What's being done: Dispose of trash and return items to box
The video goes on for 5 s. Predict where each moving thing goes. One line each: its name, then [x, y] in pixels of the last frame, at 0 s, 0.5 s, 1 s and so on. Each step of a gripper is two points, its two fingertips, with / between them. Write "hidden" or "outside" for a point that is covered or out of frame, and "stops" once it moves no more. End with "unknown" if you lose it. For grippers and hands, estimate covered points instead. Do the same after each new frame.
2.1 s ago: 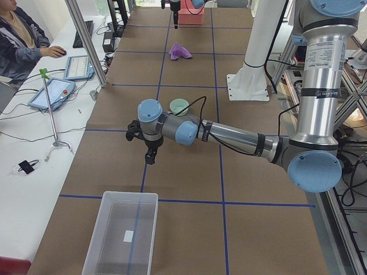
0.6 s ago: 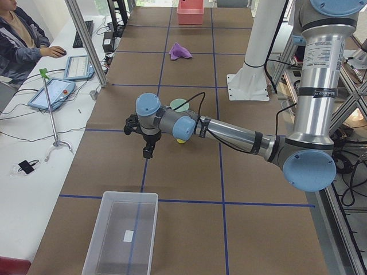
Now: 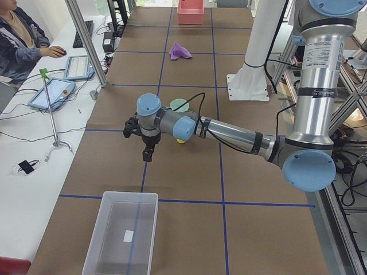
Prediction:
yellow cup: [181, 134] [181, 134] [181, 134] [181, 134] [181, 134] [170, 149] [158, 164] [147, 179] [139, 191] [133, 203] [130, 206]
robot's left gripper: [149, 160]/[156, 144] [161, 146]/[164, 131] [171, 141]/[174, 128] [177, 143]/[179, 131] [178, 142]/[179, 135] [178, 134]/[178, 134] [161, 154]/[161, 154] [141, 187]/[141, 187] [126, 214]/[126, 214] [126, 216]/[127, 215] [126, 211]/[126, 210]
robot's right gripper: outside outside outside [183, 1]/outside [183, 1]/outside [183, 1]/outside [183, 1]/outside [183, 8]/[182, 4] [183, 23]/[184, 19] [187, 35]/[187, 29] [189, 42]/[189, 37]

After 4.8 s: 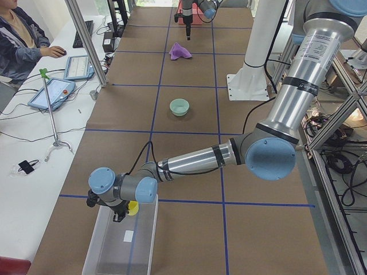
purple cloth: [180, 52] [180, 52] [180, 52] [180, 52] [178, 42] [175, 26] [182, 8] [186, 3] [189, 2] [189, 6] [190, 9]
robot's left gripper: [127, 212]/[127, 212] [125, 210]/[126, 209] [121, 209]/[123, 202] [115, 201]/[121, 181] [119, 167]/[120, 150] [146, 132]/[145, 118] [168, 120]/[166, 108] [177, 119]/[175, 107] [180, 113]/[179, 110] [170, 105]/[170, 105] [165, 111]/[165, 111]
robot's right gripper: [189, 40]/[189, 34] [184, 47]/[184, 41] [176, 48]/[177, 42] [176, 47]/[176, 44] [175, 42]/[175, 42] [172, 21]/[172, 20] outside outside outside outside outside

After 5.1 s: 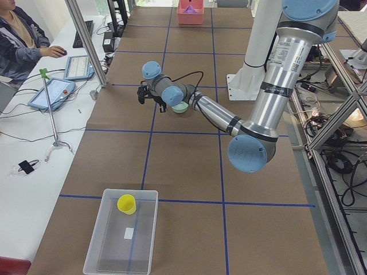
light green bowl: [179, 105] [179, 105] [179, 105] [178, 103] [174, 101] [157, 140] [140, 179] [127, 216] [130, 234] hidden hidden
robot's left gripper: [166, 110]/[166, 110] [175, 112]/[175, 105] [177, 114]/[176, 105] [179, 113]/[179, 109] [175, 106]/[175, 106] [161, 123]/[161, 123] [136, 178]/[136, 178] [121, 229]/[122, 229] [130, 250]/[130, 249] [129, 250]/[129, 249] [126, 249]/[126, 248]

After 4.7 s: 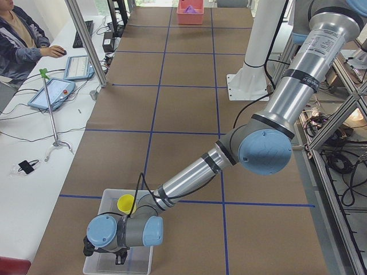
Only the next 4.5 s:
robot's left gripper: [127, 248]/[127, 247] [126, 252]/[126, 247] [114, 243]/[116, 219] [113, 196]/[114, 175] [136, 156]/[138, 138] [148, 159]/[152, 142] [161, 168]/[165, 150] [166, 172]/[169, 155] [166, 173]/[169, 155] [163, 179]/[166, 161]

